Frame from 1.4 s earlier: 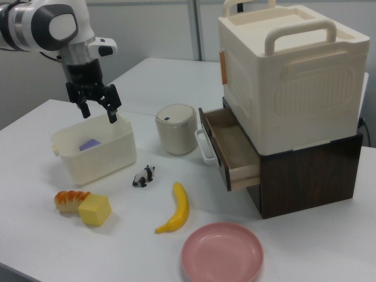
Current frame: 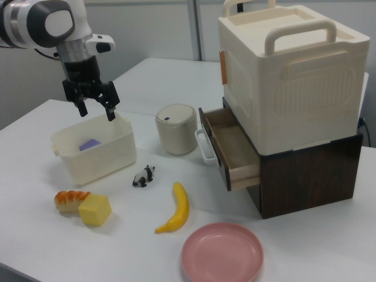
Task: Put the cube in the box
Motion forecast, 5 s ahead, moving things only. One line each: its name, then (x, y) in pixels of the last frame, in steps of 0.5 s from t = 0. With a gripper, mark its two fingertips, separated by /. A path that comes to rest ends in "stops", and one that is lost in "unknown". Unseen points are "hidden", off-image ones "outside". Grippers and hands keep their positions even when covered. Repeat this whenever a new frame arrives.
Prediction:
gripper: (112, 120)/(86, 116) (110, 123)/(83, 120) (110, 123)/(82, 121) (102, 135)/(73, 133) (97, 162)/(68, 161) (87, 183)/(57, 182) (97, 189)/(68, 188) (100, 197)/(72, 197) (104, 204)/(77, 203) (107, 206)/(81, 206) (105, 207)/(89, 207)

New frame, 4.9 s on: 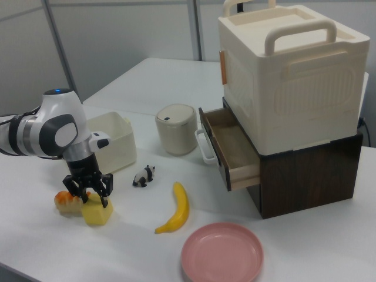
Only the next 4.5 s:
yellow cube: (97, 209) (100, 185) (92, 158) (84, 131) hidden hidden hidden hidden hidden hidden
gripper: (105, 207)/(89, 208) (108, 182)/(93, 183) (107, 139)/(94, 139) (87, 123)/(76, 119) (88, 118)/(67, 110) (93, 120)/(72, 116) (119, 120)/(99, 114) (121, 129)/(98, 123) stops

